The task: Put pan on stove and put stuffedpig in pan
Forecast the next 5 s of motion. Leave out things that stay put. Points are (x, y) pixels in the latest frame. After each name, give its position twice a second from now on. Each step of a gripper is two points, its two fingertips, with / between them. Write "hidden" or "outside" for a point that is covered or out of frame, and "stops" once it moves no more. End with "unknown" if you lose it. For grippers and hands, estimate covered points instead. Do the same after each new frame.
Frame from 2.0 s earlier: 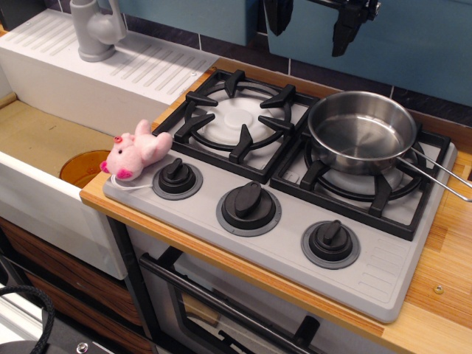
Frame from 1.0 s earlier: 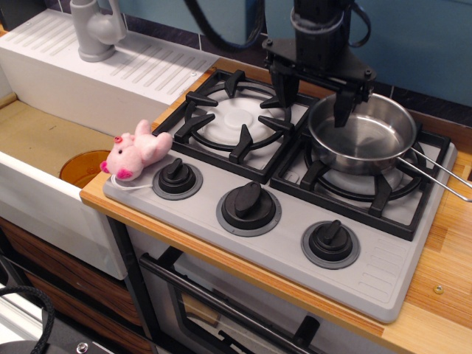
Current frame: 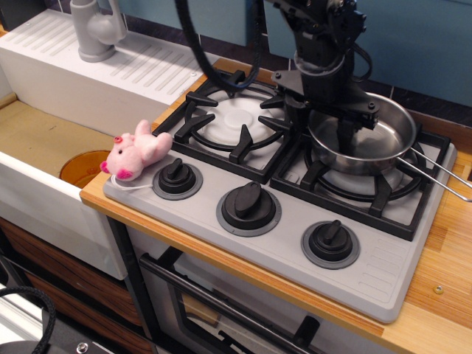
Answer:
small steel pan: (364, 133) (367, 137) (366, 150) (341, 87) (290, 59) (258, 63) (238, 80) (237, 92) stops
black robot gripper: (296, 133)/(344, 152) (304, 132)/(325, 141) (306, 131)/(319, 137) (284, 66)/(295, 71) (238, 42)/(246, 47) (210, 53)/(217, 58) (192, 72)/(200, 78) (191, 54)/(222, 71) (188, 32)/(228, 56) (193, 40)/(232, 64) (147, 45)/(188, 71)

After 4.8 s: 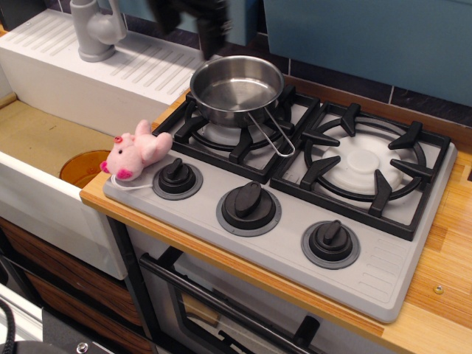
pink stuffed pig: (136, 153) (136, 153) (136, 153) (136, 155) (135, 154) (131, 127) (127, 85) (156, 40) (209, 44) (238, 77) (242, 88)
black robot gripper: (167, 34)/(208, 59) (128, 67)/(168, 94) (129, 121)/(164, 146) (131, 153)/(162, 177) (135, 161)/(157, 179) (130, 135)/(149, 152) (117, 89)/(140, 107) (150, 47)/(172, 62) (197, 51)/(223, 67) (207, 44)/(245, 67) (203, 38)/(247, 63)

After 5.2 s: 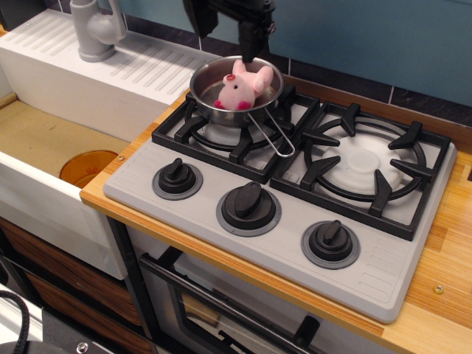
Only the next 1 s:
black robot gripper: (203, 37)/(248, 61) (215, 19)/(263, 45) (234, 13)/(285, 38)

